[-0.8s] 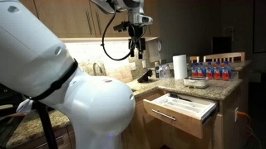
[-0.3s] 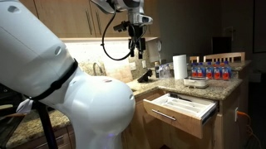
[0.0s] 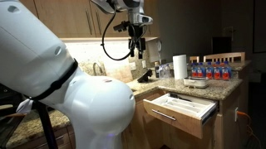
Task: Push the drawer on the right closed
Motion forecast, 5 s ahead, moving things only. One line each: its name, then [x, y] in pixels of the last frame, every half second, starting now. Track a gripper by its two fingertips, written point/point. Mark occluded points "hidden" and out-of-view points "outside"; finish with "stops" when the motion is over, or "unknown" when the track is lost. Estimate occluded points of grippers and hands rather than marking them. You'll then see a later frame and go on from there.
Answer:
gripper: [141, 59]/[133, 57] [141, 59]/[133, 57] [141, 60]/[134, 59] [143, 77]/[136, 75] [149, 97]/[146, 91] [153, 95]/[151, 88] [150, 105]/[148, 98] [151, 117]/[151, 108] [155, 123]/[156, 114] [154, 127]/[155, 117] [154, 128]/[155, 119]

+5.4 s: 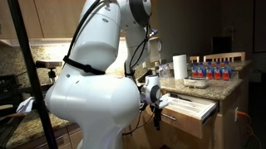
wooden drawer with metal handle: [182, 113] [185, 111] [188, 109] [191, 106] [192, 104] [194, 103] stops
gripper: [158, 130]/[160, 121] [162, 126]/[163, 117] [169, 119]/[169, 109] [176, 115]/[174, 106] [181, 111]/[178, 103] [179, 109]/[176, 101] [175, 104]/[173, 96] [160, 106]/[160, 100] [161, 102]/[158, 98] [181, 98]/[170, 97] [199, 91]/[182, 90]

